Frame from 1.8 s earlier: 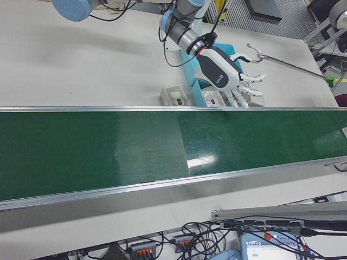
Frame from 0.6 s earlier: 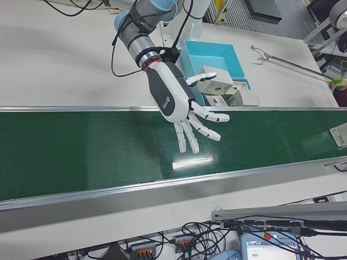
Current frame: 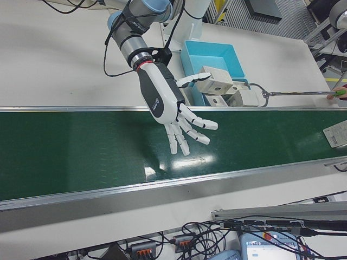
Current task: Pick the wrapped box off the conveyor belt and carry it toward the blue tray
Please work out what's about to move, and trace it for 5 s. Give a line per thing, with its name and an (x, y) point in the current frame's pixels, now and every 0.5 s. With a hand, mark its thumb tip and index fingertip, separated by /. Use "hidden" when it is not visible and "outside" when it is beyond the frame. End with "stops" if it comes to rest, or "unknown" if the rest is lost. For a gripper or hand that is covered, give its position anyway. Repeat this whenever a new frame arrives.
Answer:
large plastic-wrapped white box: (346, 131) (345, 131) (343, 131) (338, 131) (331, 132) (325, 132) (318, 133) (312, 133) (305, 133) (299, 134) (292, 134)
small white carton: (244, 100) (277, 99) (310, 98) hidden hidden hidden hidden hidden hidden hidden hidden
white printed box: (214, 80) (214, 80) (214, 80) (214, 80) (213, 79) (266, 88) (323, 98) (339, 103) (337, 106) hidden hidden
small white printed box: (234, 92) (234, 92) (234, 92) (234, 92) (234, 92) (234, 92) (234, 92) (234, 92) (234, 92) (271, 75) (299, 78)
metal reacher tool with green handle: (297, 94) hidden hidden hidden (277, 77) (305, 77) (336, 77) (324, 80) (294, 84) (330, 71) (341, 70)
white five-fingered robot hand: (210, 75)/(217, 127) (211, 77)/(216, 133) (213, 79)/(215, 138) (212, 80)/(215, 138) (210, 81)/(217, 132) (198, 81)/(198, 133) (184, 80)/(176, 135) (186, 80)/(178, 136) (193, 79)/(189, 137) (195, 80)/(192, 136) (199, 83)/(198, 139)
human hand: (334, 90)/(328, 97) outside outside outside (325, 76)/(320, 86) outside outside outside (343, 76)/(342, 85) outside outside

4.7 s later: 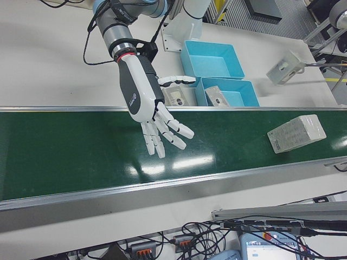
large plastic-wrapped white box: (297, 134) (290, 134) (284, 134) (277, 135) (269, 135) (260, 136) (252, 136) (243, 136) (234, 136) (226, 135) (219, 133)
small white printed box: (285, 68) (307, 82) (328, 97) (337, 103) stops
metal reacher tool with green handle: (345, 66) (340, 72) (334, 78) (326, 81) (315, 84) (305, 86) (300, 87) stops
white five-fingered robot hand: (196, 80)/(193, 135) (201, 85)/(200, 140) (206, 90)/(207, 145) (209, 94)/(211, 148) (212, 97)/(214, 150) (214, 99)/(216, 152) (216, 102)/(218, 154) (217, 106)/(220, 156) (217, 109)/(221, 159) (217, 111)/(222, 157) (215, 111)/(222, 152)

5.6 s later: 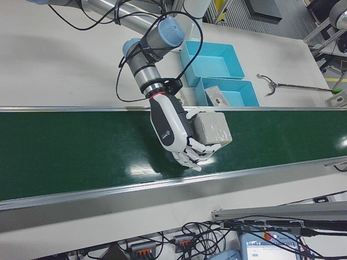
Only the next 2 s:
large plastic-wrapped white box: (211, 131) (217, 127) (232, 107) (248, 86) (261, 68)
white five-fingered robot hand: (213, 111)/(221, 146) (224, 107)/(222, 146) (238, 87)/(240, 124) (252, 67)/(257, 102) (265, 50)/(272, 83)

